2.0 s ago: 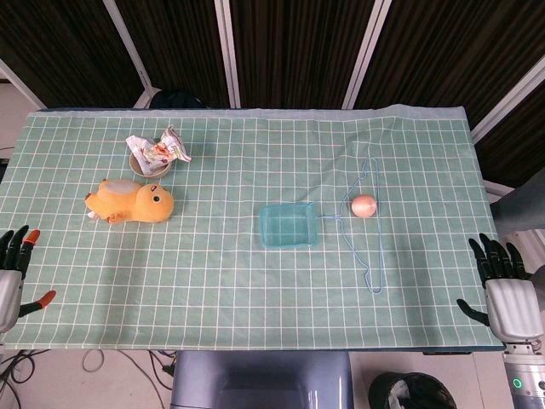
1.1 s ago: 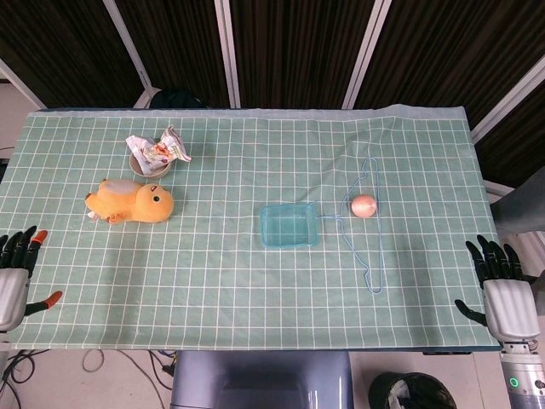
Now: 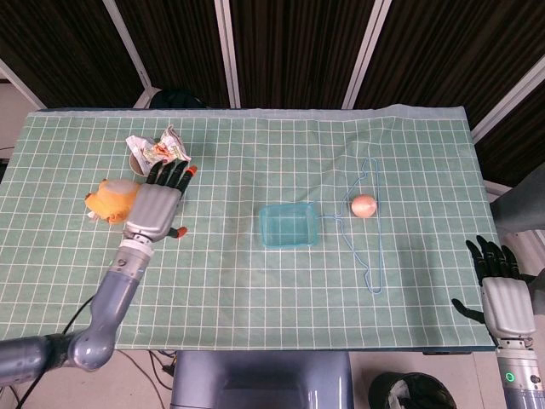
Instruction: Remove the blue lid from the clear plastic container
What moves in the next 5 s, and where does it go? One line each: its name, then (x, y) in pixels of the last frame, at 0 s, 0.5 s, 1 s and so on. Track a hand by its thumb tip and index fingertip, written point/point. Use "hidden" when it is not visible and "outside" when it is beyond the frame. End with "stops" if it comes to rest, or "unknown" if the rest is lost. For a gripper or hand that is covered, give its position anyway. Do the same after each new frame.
blue plastic lid: (289, 225) (289, 225) (289, 225) (289, 225) (294, 223) (283, 232) (266, 248) (263, 255) (265, 259) (268, 263) (270, 265)
clear plastic container: (289, 227) (289, 227) (289, 227) (289, 227) (294, 225) (283, 233) (266, 248) (263, 256) (265, 260) (268, 264) (270, 266)
left robot hand: (186, 230)/(195, 168) (244, 238)/(251, 181) (269, 251)/(278, 193) (279, 255)/(288, 200) (287, 251)/(292, 199) (271, 257)/(287, 206) (248, 268)/(274, 222) (243, 275)/(272, 229) (245, 278)/(275, 232) (249, 283)/(279, 237) (251, 285)/(281, 238)
right robot hand: (453, 300)/(468, 241) (453, 300)/(470, 240) (452, 300)/(469, 240) (452, 300)/(472, 241) (452, 301)/(472, 241) (448, 303)/(465, 243) (423, 306)/(432, 246) (359, 311)/(357, 252) (302, 310)/(298, 253) (283, 301)/(282, 245) (279, 296)/(282, 240)

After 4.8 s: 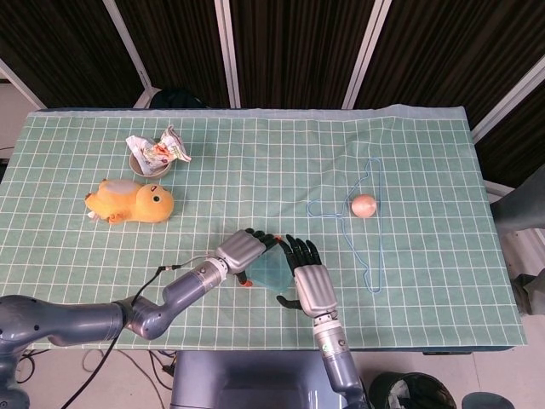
right robot hand: (278, 297)/(279, 241) (280, 294)/(285, 238) (280, 293)/(288, 236) (278, 291)/(289, 233) (278, 287)/(292, 228) (280, 288)/(295, 232) (279, 287)/(288, 240) (281, 288)/(286, 255) (279, 287)/(287, 268) (278, 284)/(287, 274) (276, 282)/(281, 266)

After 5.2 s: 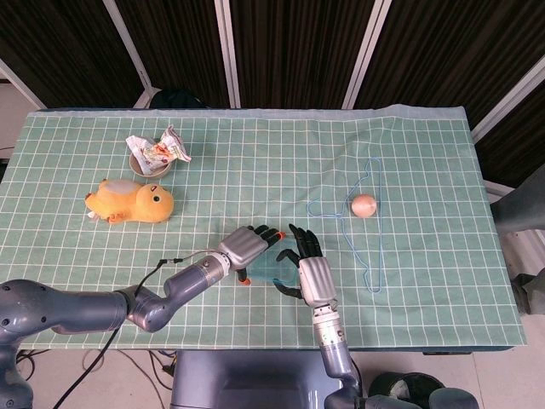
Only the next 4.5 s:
blue plastic lid: (272, 260) (272, 259) (274, 260) (274, 262) (270, 256) (284, 228) (336, 212) (363, 226) (362, 233) (362, 237)
left robot hand: (249, 282)/(284, 234) (248, 282)/(284, 235) (244, 285)/(281, 243) (247, 279)/(284, 233) (249, 265)/(285, 215) (240, 251)/(273, 198) (217, 247)/(245, 188) (173, 250)/(191, 187) (96, 284)/(93, 219) (49, 304)/(35, 239)
right robot hand: (274, 280)/(278, 260) (272, 279)/(275, 261) (276, 279)/(282, 266) (285, 273)/(285, 266) (279, 266)/(278, 258) (298, 238)/(297, 230) (348, 221)/(350, 206) (381, 237)/(389, 195) (414, 285)/(420, 232) (433, 314)/(439, 255)

